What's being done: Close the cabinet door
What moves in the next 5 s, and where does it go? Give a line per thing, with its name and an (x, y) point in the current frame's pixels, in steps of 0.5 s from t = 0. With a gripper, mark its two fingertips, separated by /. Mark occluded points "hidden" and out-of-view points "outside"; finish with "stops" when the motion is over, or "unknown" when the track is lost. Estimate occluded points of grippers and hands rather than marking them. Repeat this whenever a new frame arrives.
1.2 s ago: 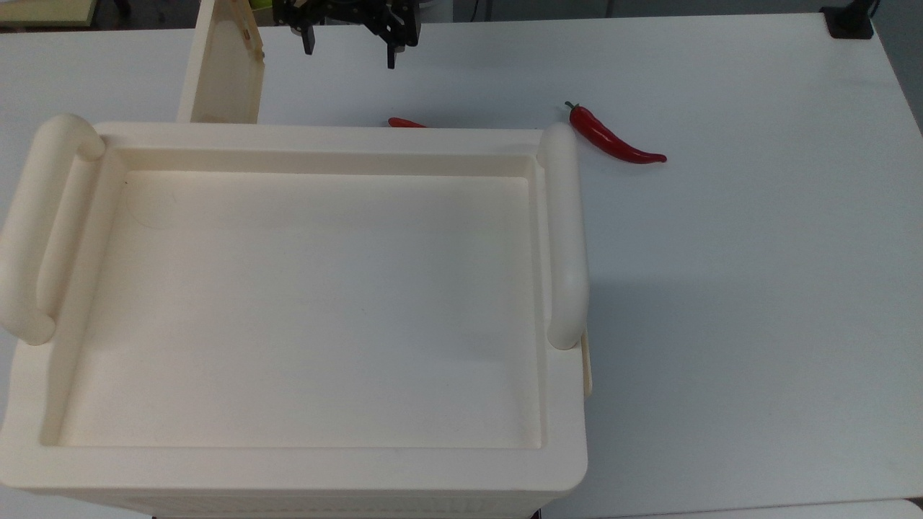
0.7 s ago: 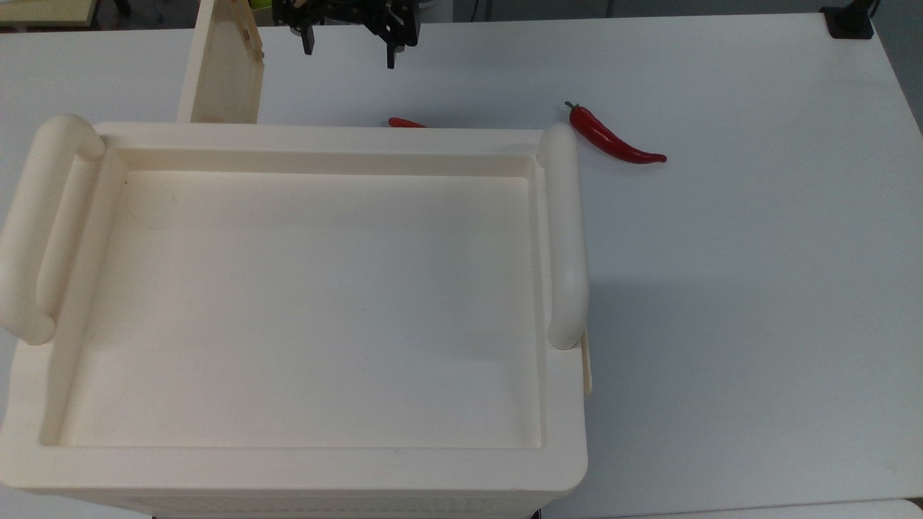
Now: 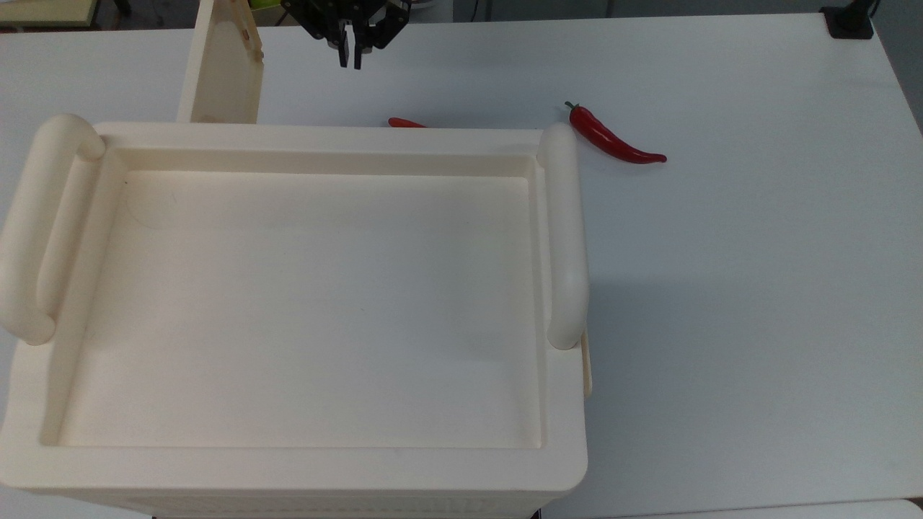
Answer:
cream cabinet door: (222, 98) (222, 98) (222, 98) (222, 98) (230, 98) (335, 124) hidden hidden hidden hidden hidden
gripper: (345, 64)/(362, 66) (340, 35)/(340, 35) outside outside (189, 38)/(189, 38) (290, 90)/(290, 90) (300, 154)/(301, 154) (306, 161)/(307, 162) (342, 100)/(342, 100) (340, 59)/(348, 60) (305, 54)/(358, 58)

